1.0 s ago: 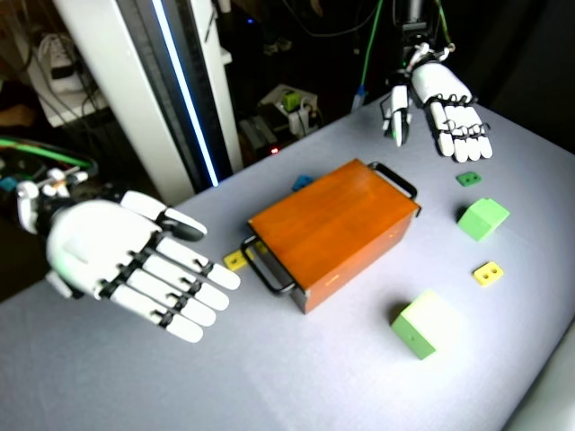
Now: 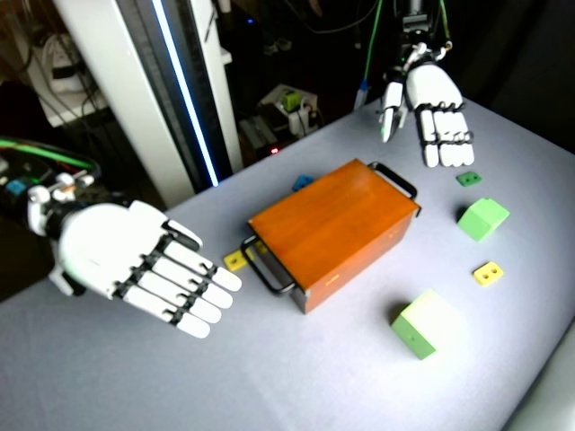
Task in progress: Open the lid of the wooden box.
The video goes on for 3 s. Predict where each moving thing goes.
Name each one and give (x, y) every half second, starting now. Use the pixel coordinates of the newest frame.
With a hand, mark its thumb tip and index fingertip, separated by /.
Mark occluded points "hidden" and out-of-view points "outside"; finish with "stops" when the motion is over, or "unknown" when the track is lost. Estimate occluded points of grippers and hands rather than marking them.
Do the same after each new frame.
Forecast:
wooden box with hinged lid: (334, 233) (334, 233) (334, 233) (334, 233) (334, 231) (341, 228) (355, 237)
left robot hand: (200, 247)/(240, 286) (201, 249)/(243, 286) (210, 251)/(253, 287) (218, 247)/(261, 283) (224, 242)/(268, 279) (227, 233)/(275, 268) (236, 231)/(284, 266)
right robot hand: (385, 140)/(432, 165) (376, 145)/(415, 175) (369, 148)/(403, 181) (361, 153)/(394, 185) (359, 153)/(390, 183) (364, 149)/(400, 175) (377, 145)/(420, 169)

